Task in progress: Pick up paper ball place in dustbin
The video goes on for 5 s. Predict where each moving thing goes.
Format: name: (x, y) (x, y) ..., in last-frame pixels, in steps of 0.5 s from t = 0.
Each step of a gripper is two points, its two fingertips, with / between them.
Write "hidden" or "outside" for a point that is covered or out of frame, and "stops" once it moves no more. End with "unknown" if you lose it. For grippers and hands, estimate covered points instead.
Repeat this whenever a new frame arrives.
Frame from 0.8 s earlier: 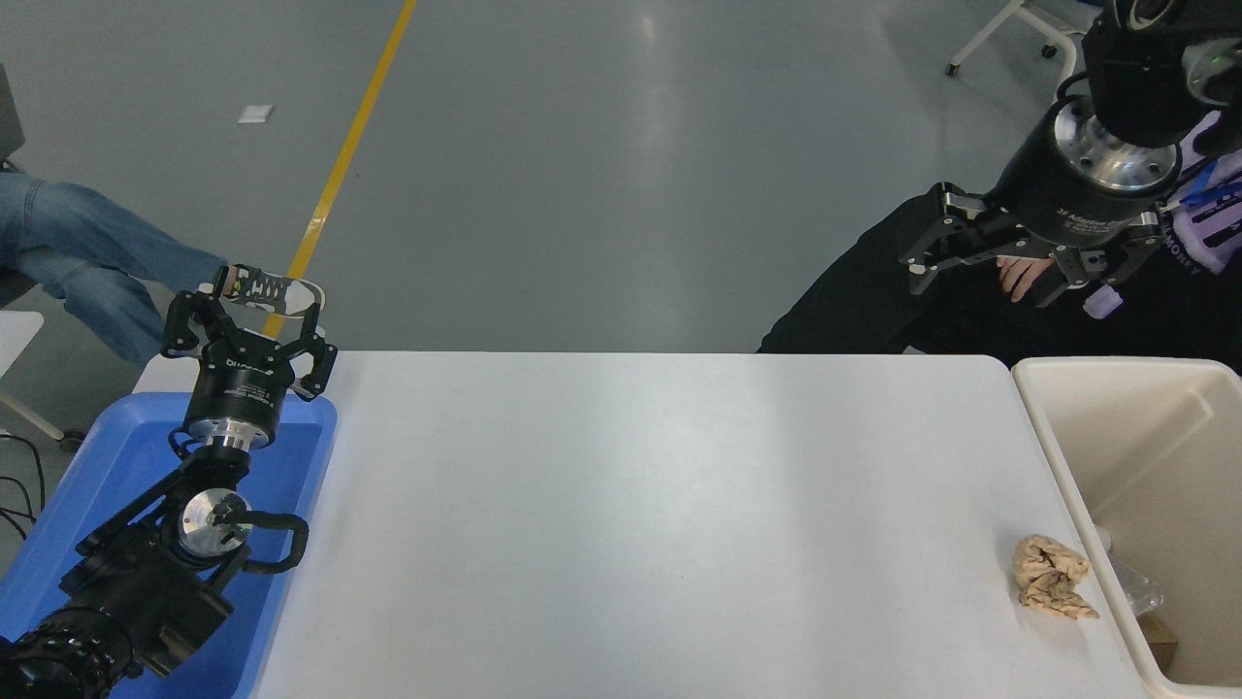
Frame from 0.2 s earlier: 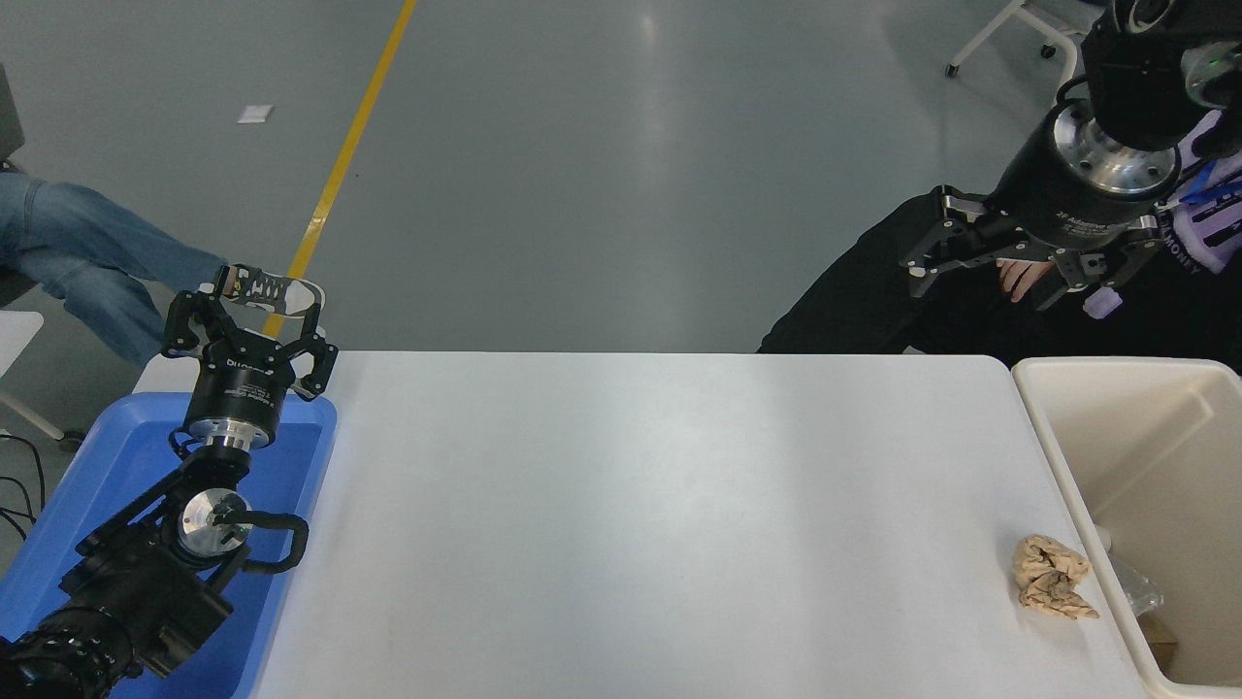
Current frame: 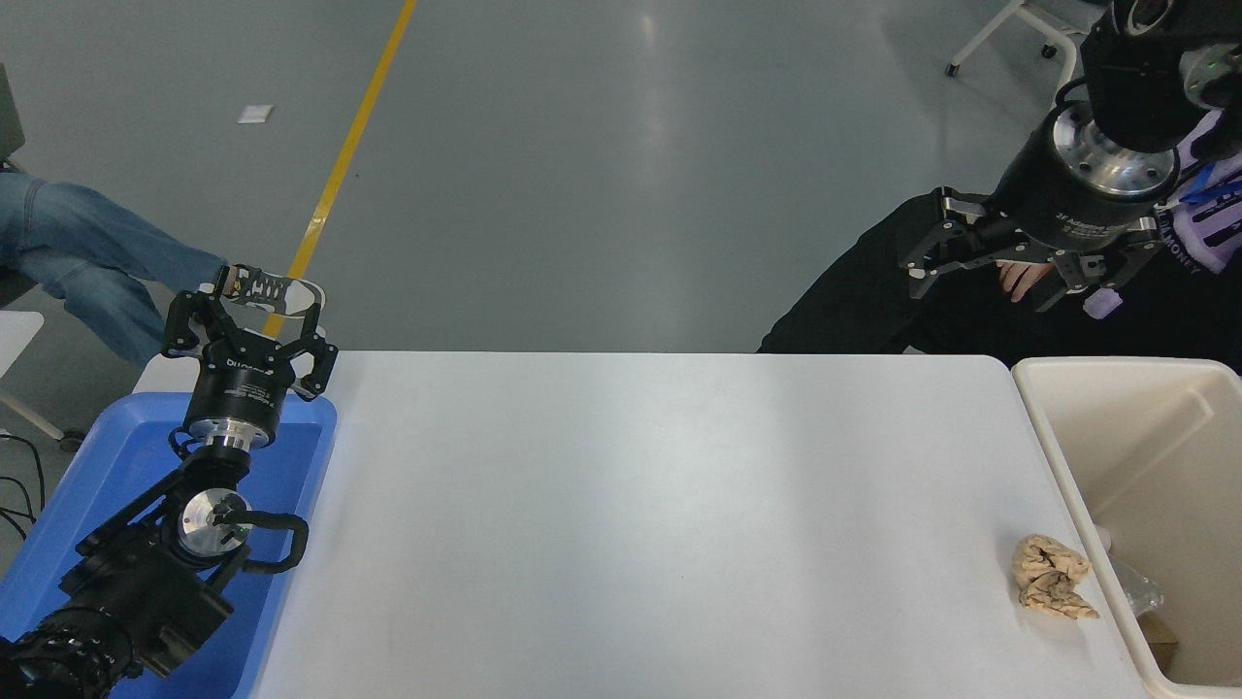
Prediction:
crumpled brown paper ball: (1052, 577) (1052, 577) (1052, 577) (1052, 577) (1052, 577) (1052, 577) (1052, 579) (1046, 587) (1040, 590) (1033, 585) (977, 472)
robot's right gripper: (923, 292)/(1036, 305) (934, 298)/(1047, 312) (931, 316)/(1042, 337) (956, 455)/(1058, 485) (1009, 518)/(1105, 547) (1008, 542)/(1095, 578) (1023, 550)/(1109, 589) (1027, 573)/(1062, 591) (1032, 593)/(1032, 593) (1024, 581)/(1024, 581) (959, 478)/(959, 478)

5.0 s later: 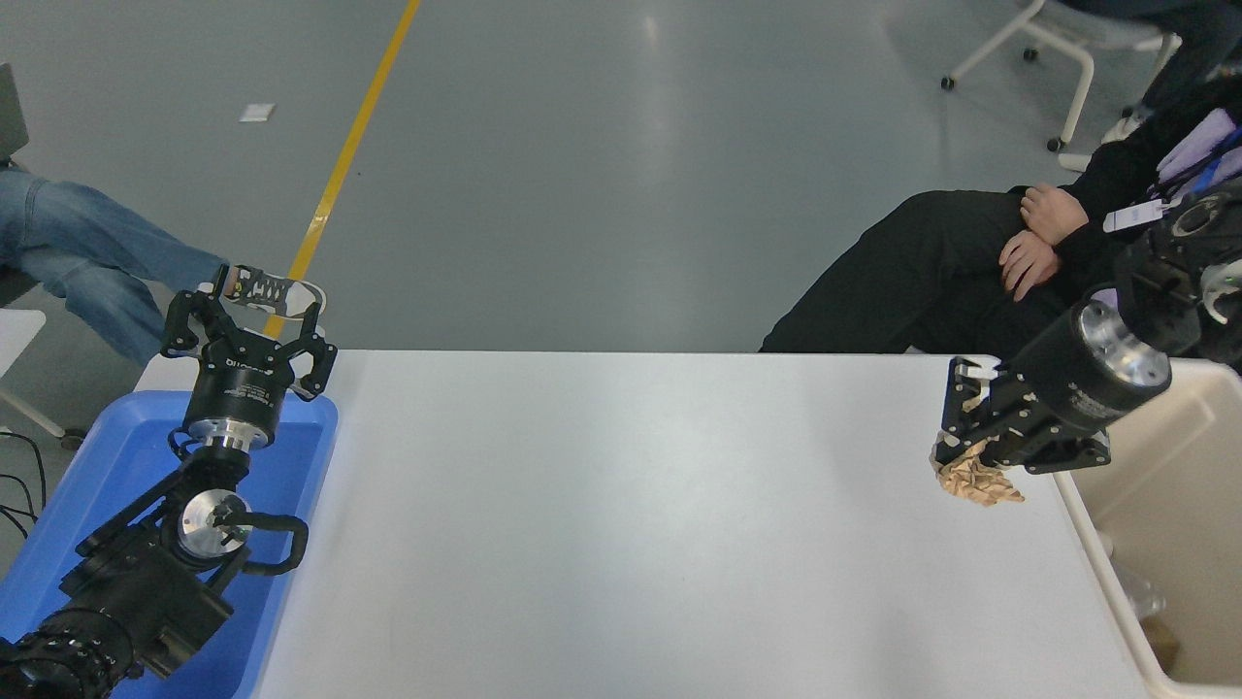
crumpled brown paper ball: (976, 470) (980, 303) (1052, 288) (1226, 340) hidden hidden hidden hidden hidden hidden hidden
robot's right gripper: (957, 471)/(957, 471) (955, 311)/(955, 311) (1026, 287)/(1026, 287) (1225, 350)/(1225, 350) outside outside outside (1238, 456)/outside (1237, 451)/outside (1202, 432)/outside (1120, 413)/(1213, 471)

